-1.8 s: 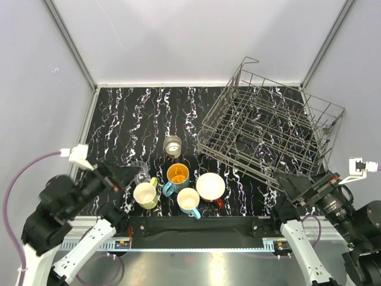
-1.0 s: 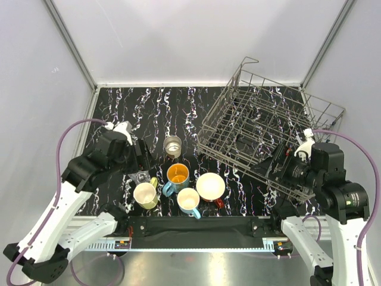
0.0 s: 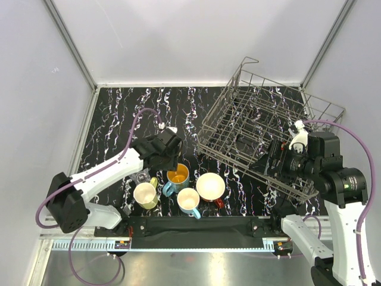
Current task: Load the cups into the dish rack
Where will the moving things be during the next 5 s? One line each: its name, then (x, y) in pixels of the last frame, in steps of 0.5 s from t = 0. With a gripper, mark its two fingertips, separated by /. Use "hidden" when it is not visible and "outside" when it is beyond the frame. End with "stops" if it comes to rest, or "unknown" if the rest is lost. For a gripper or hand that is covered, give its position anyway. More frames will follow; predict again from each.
blue butterfly mug: (177, 179) (178, 178) (176, 161) (176, 152) (199, 127) (210, 114) (208, 112) (225, 106) (245, 98) (243, 97) (239, 98)
robot's left gripper: (164, 166)/(174, 168) (169, 172)/(170, 173) (164, 167)/(165, 167) (160, 150)/(161, 150) (190, 120)/(190, 120) (200, 114)/(200, 114) (197, 115)/(198, 109) (151, 136)/(164, 130) (136, 143)/(153, 140) (138, 150)/(155, 149) (130, 149)/(150, 148)
robot's right gripper: (250, 167)/(268, 172) (250, 168)/(268, 172) (248, 169)/(264, 174) (239, 160)/(247, 162) (234, 149)/(235, 147) (211, 134)/(215, 134) (202, 127)/(203, 127) (228, 119)/(232, 121) (243, 106)/(248, 108) (240, 95)/(244, 97) (236, 98)/(240, 100)

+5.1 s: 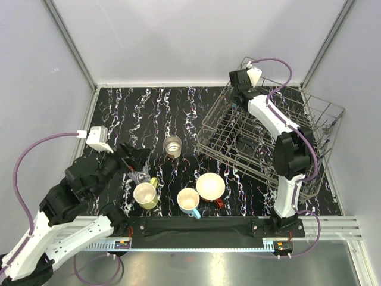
blue butterfly mug: (239, 99) (238, 101) (238, 101) (238, 101) (242, 95) (264, 98) (271, 99) (274, 102) (272, 105) stops
robot's left gripper: (130, 149)/(149, 148) (129, 148)/(148, 148) (129, 149)/(148, 148) (129, 149)/(149, 149) (129, 149)/(149, 149) (129, 149)/(149, 149) (130, 149)/(149, 149) (130, 149)/(150, 149) (130, 149)/(150, 149) (131, 150)/(151, 149) (136, 153)/(156, 152)
robot's right gripper: (237, 98)/(240, 100) (236, 103)/(240, 104) (236, 103)/(240, 104) (236, 103)/(239, 104) (239, 96)/(243, 97) (262, 97)/(266, 99) (271, 102)/(275, 103) (273, 104)/(277, 105) (269, 109)/(273, 111) (266, 103)/(276, 107) (266, 105)/(280, 112)

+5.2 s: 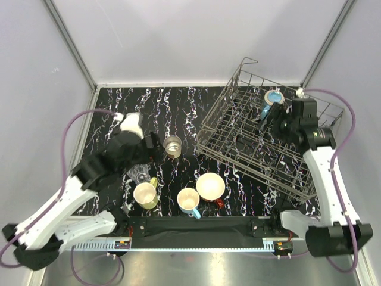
clear faceted glass: (139, 172) (139, 172) (139, 172) (136, 174) (133, 169) (156, 153) (175, 146) (179, 145) (182, 142) (203, 123) (245, 100)
robot's left gripper: (140, 149)/(163, 148) (134, 159)/(155, 155) (128, 168)/(147, 163) (136, 171)/(145, 168) (139, 165)/(139, 165) (155, 141)/(155, 141) (167, 146)/(167, 146) (169, 144)/(169, 144) (170, 146)/(170, 147) (145, 146)/(161, 146) (141, 149)/(159, 150)
robot's right gripper: (259, 126)/(275, 134) (253, 152)/(271, 162) (249, 156)/(266, 165) (255, 149)/(273, 158) (248, 141)/(264, 149) (204, 137)/(216, 141) (184, 145)/(191, 144) (185, 144)/(188, 143) (183, 145)/(186, 145) (196, 113)/(210, 119) (244, 95)/(260, 102)

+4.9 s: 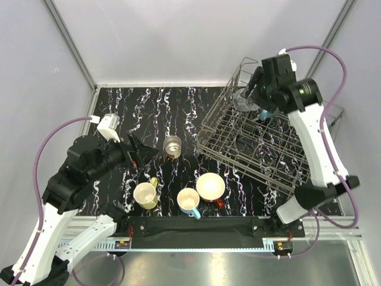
clear faceted glass: (246, 100) (241, 102) (235, 108) (232, 111) (232, 111) (232, 111) (234, 110) (234, 110) (234, 108) (233, 110) (232, 112)
robot's left gripper: (141, 149)/(158, 149) (142, 151)/(160, 152) (141, 151)/(159, 153) (140, 152)/(159, 154) (140, 153)/(159, 155) (140, 153)/(159, 155) (140, 154)/(158, 156) (140, 154)/(158, 156) stops
robot's right gripper: (244, 96)/(260, 104) (236, 97)/(251, 103) (230, 102)/(244, 108) (228, 107)/(242, 112) (229, 107)/(241, 113) (228, 107)/(241, 113) (227, 107)/(243, 115) (228, 108)/(240, 114) (229, 104)/(242, 110) (226, 109)/(240, 115) (226, 111)/(244, 118)

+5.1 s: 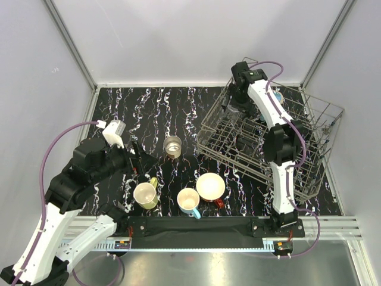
cream and brown metal cup: (173, 147) (173, 147) (173, 147) (173, 147) (173, 147) (173, 148) (174, 149) (181, 140) (194, 123) (203, 130) (201, 131)
robot's left gripper: (139, 157)/(158, 159) (139, 157)/(157, 159) (142, 157)/(162, 157) (144, 149)/(164, 147) (151, 149)/(169, 147) (157, 150)/(168, 148) (167, 152)/(167, 152) (168, 140)/(169, 140) (188, 122)/(188, 122) (200, 128)/(200, 128) (200, 131)/(200, 131)
robot's right gripper: (226, 112)/(243, 118) (226, 107)/(242, 113) (233, 114)/(252, 122) (246, 143)/(267, 151) (253, 148)/(273, 157) (256, 157)/(274, 163) (253, 160)/(269, 167) (241, 153)/(253, 161) (230, 137)/(237, 145) (207, 141)/(214, 144) (207, 138)/(212, 137)

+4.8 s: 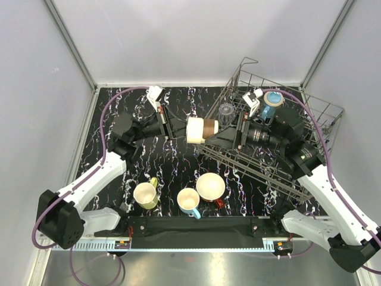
cream and brown metal cup: (202, 130) (200, 133) (202, 134) (209, 131) (227, 122) (231, 117) (224, 119) (221, 124) (221, 127) (220, 131) (220, 131)
robot's left gripper: (200, 129)/(200, 129) (198, 131)/(198, 131) (199, 132)/(199, 132) (197, 131)/(196, 129) (175, 125)/(185, 121) (165, 127)/(177, 123) (163, 126)/(175, 122) stops
robot's right gripper: (207, 140)/(213, 140) (204, 133)/(209, 132) (202, 133)/(206, 132) (207, 132)/(215, 134) (230, 113)/(246, 122) (235, 108)/(250, 116) (221, 113)/(235, 119) (219, 119)/(232, 126) (217, 123)/(231, 130) (217, 125)/(230, 132) (216, 126)/(231, 133)

